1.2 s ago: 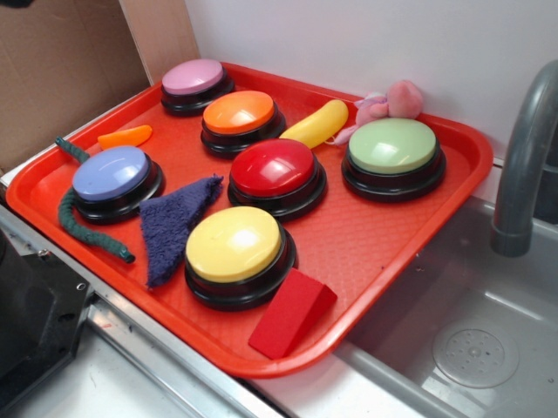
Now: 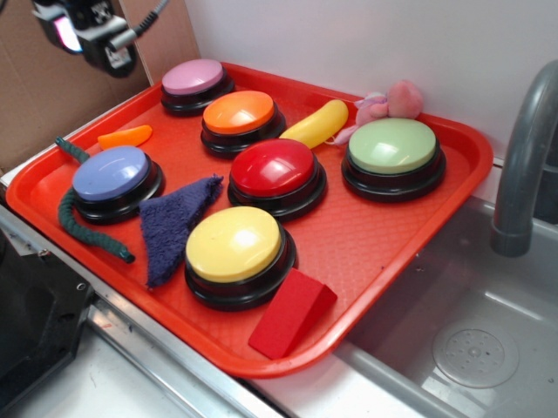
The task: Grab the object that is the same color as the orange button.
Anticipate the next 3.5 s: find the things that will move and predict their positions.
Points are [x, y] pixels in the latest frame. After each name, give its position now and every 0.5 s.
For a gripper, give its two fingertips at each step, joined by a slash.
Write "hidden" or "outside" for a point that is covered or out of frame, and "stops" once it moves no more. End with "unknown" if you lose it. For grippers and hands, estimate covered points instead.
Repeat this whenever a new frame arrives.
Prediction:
orange toy carrot: [126, 138] [126, 138] [126, 138] [125, 138] [125, 140] [126, 136] [132, 110] [137, 84]
robot's right gripper: [91, 53]/[127, 72] [111, 101]/[148, 116] [119, 118]/[156, 131] [130, 133]/[166, 145] [145, 136]/[168, 144] [146, 137]/[163, 143] [151, 101]/[170, 104] [168, 68]/[188, 73]

